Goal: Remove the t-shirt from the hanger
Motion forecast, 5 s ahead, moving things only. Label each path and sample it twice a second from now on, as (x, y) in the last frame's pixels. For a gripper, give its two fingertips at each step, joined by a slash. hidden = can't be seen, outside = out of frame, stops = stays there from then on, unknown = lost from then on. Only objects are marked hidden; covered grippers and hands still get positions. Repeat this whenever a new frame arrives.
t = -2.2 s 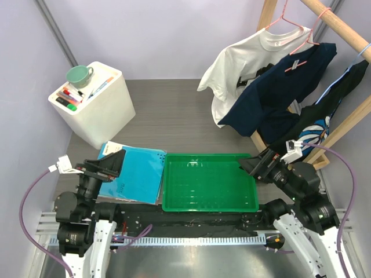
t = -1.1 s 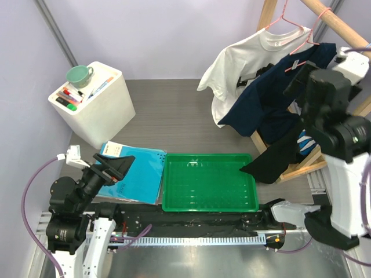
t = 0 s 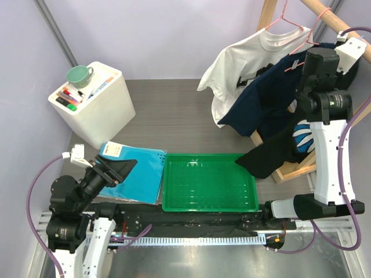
black t-shirt with daisy print: (297, 130) (297, 129) (297, 130) (274, 147) (258, 155) (249, 156) (241, 162) (237, 163) (233, 161) (233, 161) (232, 164)
light blue wire hanger: (335, 78) hidden (313, 96) (270, 117) (236, 128) (218, 125) (208, 126) (208, 128) (209, 127) (213, 128) (220, 132)
navy t-shirt: (277, 96) (276, 96) (274, 96) (274, 91) (275, 88) stops
robot's left gripper: (129, 162)/(136, 158) (132, 161)/(138, 157) (137, 158)/(142, 154) (143, 145)/(146, 140) (182, 138)/(188, 137) (194, 118)/(206, 120) (188, 119)/(196, 119) (182, 114)/(182, 114) (174, 107)/(175, 107) (179, 106)/(179, 106) (177, 103)/(178, 103)
robot's right gripper: (324, 80)/(325, 81) (322, 77)/(323, 77) (307, 95)/(308, 95) (257, 122)/(257, 122) (226, 129)/(227, 129) (209, 126)/(210, 125) (203, 133)/(203, 133) (208, 136)/(209, 136) (213, 141)/(213, 141) (214, 138)/(214, 138) (224, 150)/(224, 150)

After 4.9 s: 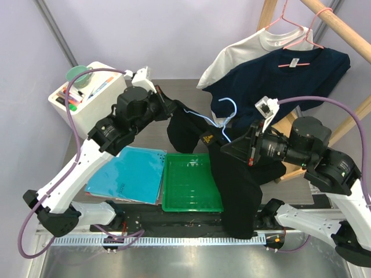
black t-shirt with daisy print: (231, 163) (232, 164) (229, 163) (225, 161) (223, 161) (222, 161) (222, 161) (221, 160) (219, 157) (224, 161) (225, 163)
light blue wire hanger: (219, 131) (221, 135) (221, 137) (222, 133) (212, 138) (208, 139) (209, 140) (211, 141) (218, 143) (227, 146) (225, 146)
robot's left gripper: (175, 102)/(176, 102) (178, 102)/(179, 102) (171, 103)/(172, 103) (173, 103)/(173, 103) (180, 105)/(180, 104) (182, 106)/(182, 105) (186, 107)/(186, 107) (185, 107)/(186, 107) (186, 92)/(186, 92) (188, 95)/(188, 95) (197, 104)/(197, 104)
robot's right gripper: (222, 148)/(223, 148) (228, 151)/(228, 151) (227, 155)/(227, 154) (226, 150)/(227, 149) (217, 140)/(222, 137) (210, 142)/(217, 137) (205, 138)/(208, 136) (212, 138)/(212, 138) (221, 152)/(221, 151) (231, 154)/(231, 154) (228, 148)/(228, 148)

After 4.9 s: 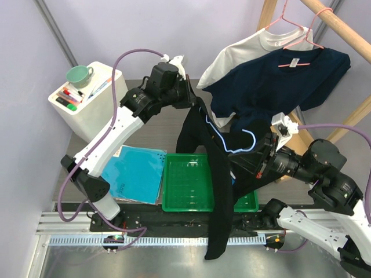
black t-shirt with daisy print: (225, 162) (225, 164) (227, 168) (228, 168) (221, 155) (180, 97) (168, 105) (193, 132) (206, 155) (210, 168) (212, 170)
light blue wire hanger: (227, 149) (216, 137) (213, 121) (208, 96) (229, 73) (262, 85) (264, 91) (264, 94) (261, 96) (258, 100) (262, 103)
robot's left gripper: (197, 101)/(198, 101) (184, 104)/(185, 104) (192, 113)/(193, 112) (194, 111)/(194, 110) (185, 93)/(185, 93) (170, 24)/(170, 24) (194, 23)/(194, 23) (198, 52)/(198, 52) (194, 101)/(194, 101) (197, 140)/(198, 140) (211, 167)/(211, 167)
robot's right gripper: (227, 155)/(227, 154) (229, 145)/(229, 145) (223, 129)/(223, 129) (215, 88)/(216, 88) (237, 65)/(238, 65) (268, 80)/(269, 80) (271, 86)/(271, 86) (273, 89)/(274, 89) (269, 90)/(270, 90) (264, 94)/(265, 94) (268, 96)/(269, 96)

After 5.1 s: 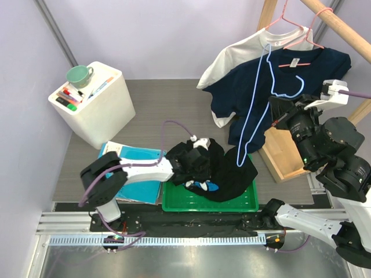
light blue wire hanger: (263, 104) (265, 107) (262, 108) (262, 120) (260, 127) (260, 129) (268, 136) (268, 140) (267, 136) (267, 131) (289, 89)
robot's left gripper: (211, 174)/(212, 174) (210, 186)/(210, 186) (212, 189)/(217, 190) (196, 174)/(215, 182) (229, 163)/(246, 179) (240, 169)/(247, 175) (240, 168)/(241, 168) (239, 167)/(239, 167) (240, 166)/(241, 166) (232, 161)/(243, 167) (199, 163)/(210, 168)
robot's right gripper: (270, 97)/(271, 97) (272, 101)/(273, 101) (270, 102)/(271, 102) (267, 111)/(268, 111) (266, 119)/(266, 119) (265, 122)/(266, 122) (261, 123)/(277, 129) (247, 142)/(262, 145) (241, 144)/(245, 145) (242, 143)/(242, 143) (253, 101)/(254, 102)

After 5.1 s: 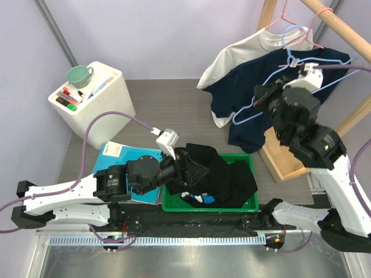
light blue wire hanger: (294, 78) (322, 71) (326, 73) (325, 76) (326, 76) (327, 76) (325, 76) (325, 76) (326, 75) (327, 75) (331, 79)
navy t-shirt: (275, 88) (275, 88) (275, 89) (275, 90) (275, 90) (275, 90) (275, 90) (275, 90) (275, 90) (274, 92) (270, 97)
robot's left gripper: (197, 164)/(208, 169) (196, 165)/(207, 170) (197, 166)/(207, 171) (197, 167)/(207, 172) (195, 172)/(205, 177) (191, 173)/(200, 178) (185, 172)/(194, 176) (187, 173)/(196, 177) (189, 171)/(198, 175) (191, 170)/(201, 175) (191, 170)/(201, 174)
robot's right gripper: (259, 87)/(260, 88) (292, 69)/(292, 69) (296, 75)/(296, 75) (289, 79)/(293, 93) (291, 97)/(304, 112) (280, 73)/(300, 84) (272, 56)/(281, 61) (288, 47)/(295, 54) (296, 41)/(303, 49) (294, 43)/(295, 44) (297, 44)/(297, 45)

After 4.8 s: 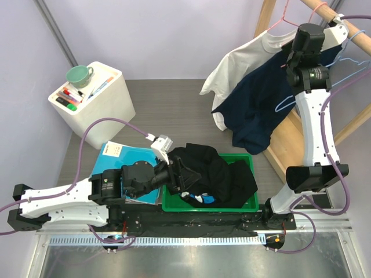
light blue wire hanger: (330, 75) (333, 84) (334, 84) (334, 81) (332, 79) (335, 79) (333, 81) stops
navy t-shirt: (271, 96) (269, 98) (266, 101) (261, 112) (256, 118) (252, 121) (243, 124) (236, 128) (234, 131) (233, 136) (235, 138)
pink wire hanger: (301, 49) (303, 51) (292, 54) (274, 69) (272, 71) (273, 74) (272, 82) (271, 88) (270, 90) (270, 90) (262, 91)
robot's left gripper: (191, 170)/(201, 175) (190, 170)/(200, 174) (193, 167)/(203, 172) (206, 147)/(226, 157) (220, 137)/(239, 147) (232, 136)/(233, 137) (219, 131)/(220, 132) (197, 142)/(197, 142) (197, 155)/(198, 155) (188, 162)/(189, 162) (195, 162)/(195, 162)
robot's right gripper: (295, 43)/(295, 43) (298, 44)/(298, 45) (286, 50)/(287, 50) (269, 67)/(270, 67) (266, 70)/(266, 71) (268, 71)/(269, 72) (269, 82)/(269, 83) (273, 82)/(273, 83) (274, 81)/(274, 81) (276, 80)/(276, 80) (263, 82)/(263, 83)

